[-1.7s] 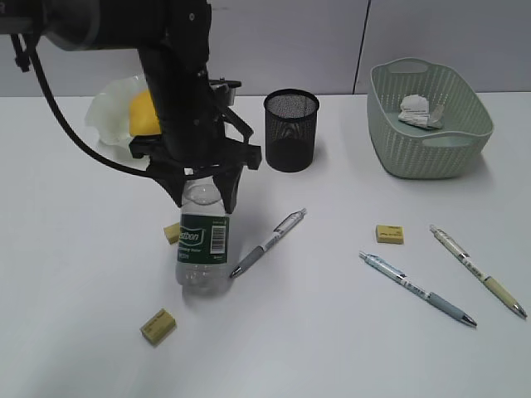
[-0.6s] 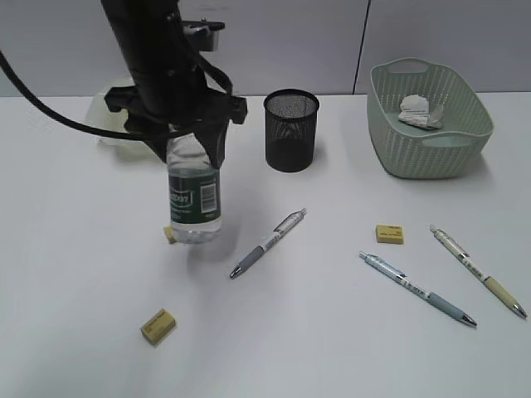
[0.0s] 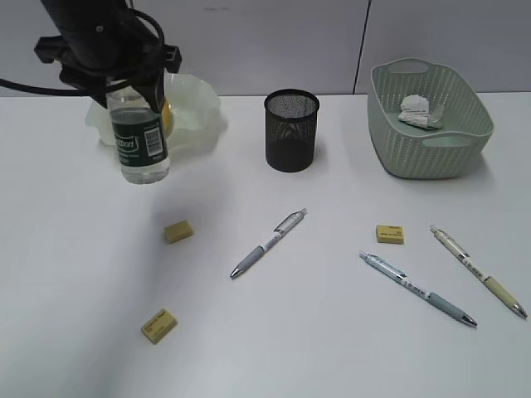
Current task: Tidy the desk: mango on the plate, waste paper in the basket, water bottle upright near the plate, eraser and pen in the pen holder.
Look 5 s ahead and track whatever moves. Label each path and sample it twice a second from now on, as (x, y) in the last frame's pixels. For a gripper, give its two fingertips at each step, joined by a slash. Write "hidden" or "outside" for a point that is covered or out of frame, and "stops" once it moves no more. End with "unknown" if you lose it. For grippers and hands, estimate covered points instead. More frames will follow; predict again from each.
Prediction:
clear water bottle with green label: (136, 120) (125, 128) (113, 136) (113, 140) stops
robot's left gripper: (115, 100)/(157, 103) (78, 107)/(118, 107) (83, 117)/(121, 120) (91, 132)/(127, 137) (94, 131)/(129, 136) (95, 126)/(136, 131) (93, 123)/(135, 129) (69, 106)/(114, 111) outside/(36, 109) outside outside

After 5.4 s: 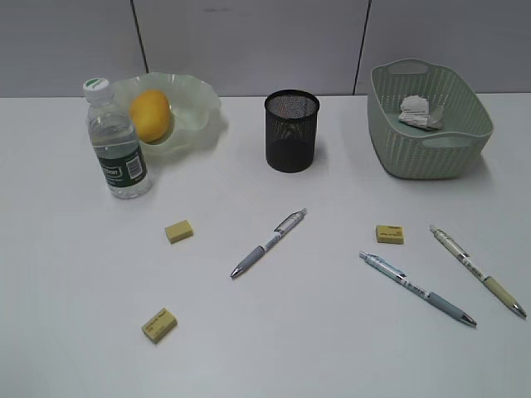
robot's right gripper: outside outside outside outside outside outside outside outside outside (479, 216)/(512, 211) (469, 254)/(499, 247)

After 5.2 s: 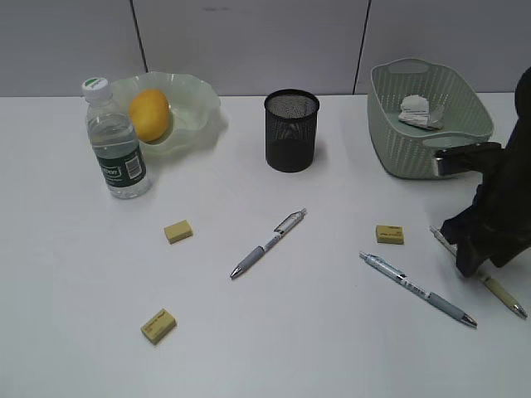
pen with beige grip: (479, 272) (479, 272) (474, 269) (446, 238) (365, 109) (332, 36) (317, 44) (302, 66) (288, 88) (288, 104) (289, 121)
robot's right gripper: (467, 270)/(497, 262) (469, 278)/(491, 272) (478, 279)/(486, 277) (461, 243)/(470, 241) (343, 124)/(351, 122) (332, 42)/(340, 40) (302, 31)/(309, 29) (289, 63)/(295, 61) (284, 76)/(298, 73) (284, 93)/(308, 86) (318, 87)/(345, 80)

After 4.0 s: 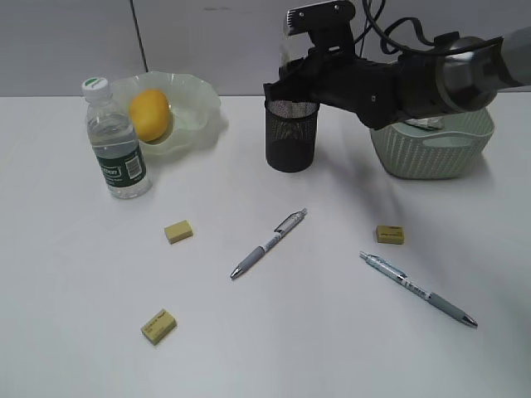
pen with beige grip: (288, 88) (288, 104) (289, 121) (289, 130) stops
robot's right gripper: (284, 76)/(298, 73) (284, 93)/(308, 86) (318, 87)/(345, 80) (396, 99)/(429, 96) outside outside outside stops

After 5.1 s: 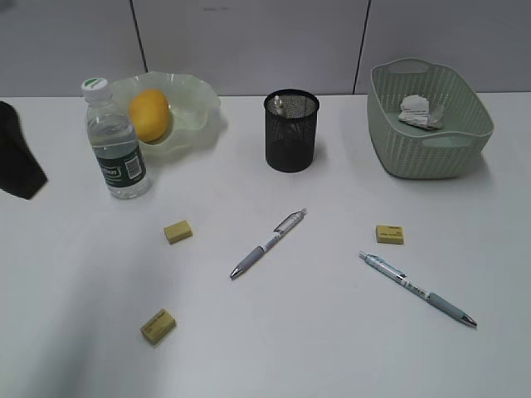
pen with grey grip: (268, 244) (268, 244) (268, 244) (268, 244) (268, 243) (269, 243) (279, 212) (294, 164) (309, 99) (306, 42) (293, 48)
robot's left gripper: outside/(28, 182) (179, 175)/(208, 200) (234, 209)/(258, 230) (245, 230)/(265, 248) (256, 234)/(273, 250) (264, 238)/(269, 242) (273, 228)/(279, 232) (294, 151)/(301, 153) (308, 98)/(315, 100) (308, 27)/(315, 27) (293, 40)/(299, 40)

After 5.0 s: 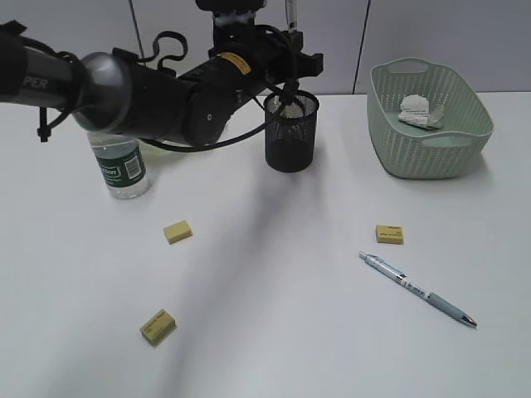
pen with grey grip: (293, 48) (294, 61) (295, 75) (296, 91) (296, 115) stops
robot's left gripper: (293, 40)/(299, 40) (294, 62)/(301, 63) (295, 71)/(301, 72) (294, 81)/(302, 82) (284, 87)/(313, 90) (284, 60)/(317, 63) (258, 28)/(298, 30) (176, 52)/(220, 52) (36, 11)/(81, 8) outside/(14, 30) outside

